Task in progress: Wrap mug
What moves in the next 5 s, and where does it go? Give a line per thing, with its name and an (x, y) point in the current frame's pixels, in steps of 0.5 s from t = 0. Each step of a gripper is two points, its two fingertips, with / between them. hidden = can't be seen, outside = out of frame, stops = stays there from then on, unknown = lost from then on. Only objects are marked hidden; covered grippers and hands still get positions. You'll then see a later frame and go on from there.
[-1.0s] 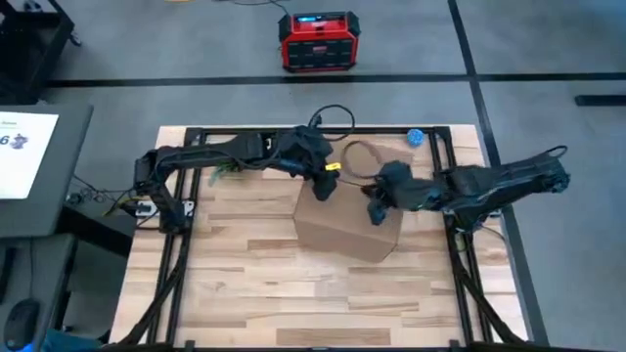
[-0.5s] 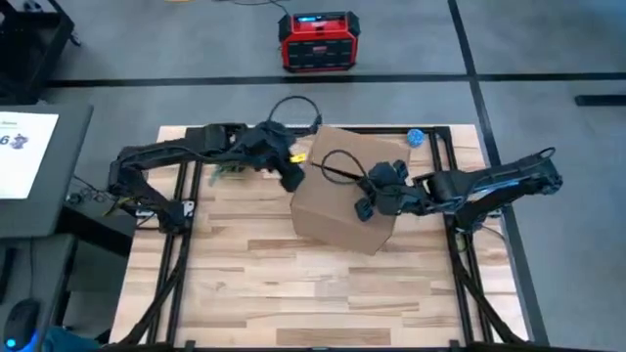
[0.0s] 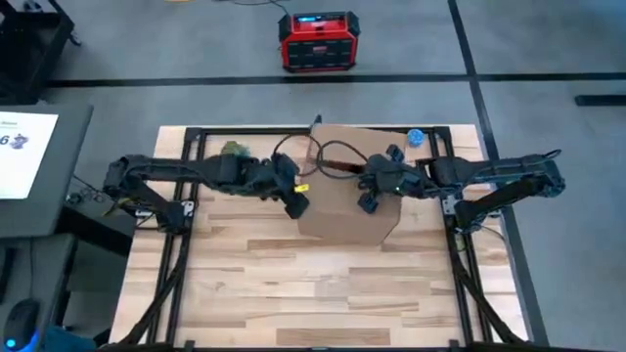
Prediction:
brown cardboard box: (352, 187) (351, 188) (350, 189) (351, 189) (349, 190) (347, 198) stops
left gripper: (301, 190)/(302, 186) (309, 186)/(309, 183) (318, 183)/(318, 179) (325, 180)/(325, 176) (304, 182)/(305, 178) (274, 187)/(275, 183) (273, 188)/(274, 184) (274, 188)/(275, 184) (274, 189)/(275, 185) (276, 188)/(277, 184) (260, 168)/(259, 165)
right gripper: (358, 179)/(359, 175) (354, 179)/(355, 175) (352, 178)/(352, 175) (347, 177)/(347, 173) (337, 178)/(337, 174) (338, 187)/(338, 183) (340, 195)/(339, 191) (341, 193)/(340, 189) (341, 193)/(340, 189) (339, 189)/(339, 186) (403, 177)/(403, 174)

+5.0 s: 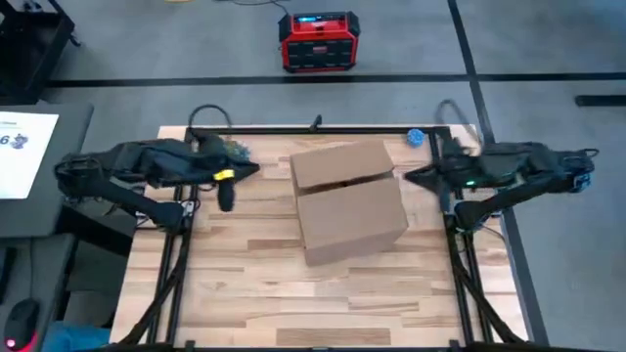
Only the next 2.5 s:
left gripper: (260, 168)/(259, 165) (261, 181)/(260, 178) (261, 192)/(260, 189) (259, 201)/(258, 198) (249, 207)/(248, 205) (246, 198)/(245, 196)
right gripper: (403, 177)/(403, 174) (406, 194)/(406, 191) (408, 210)/(408, 207) (402, 219)/(402, 215) (401, 210)/(401, 207) (401, 210)/(401, 207)

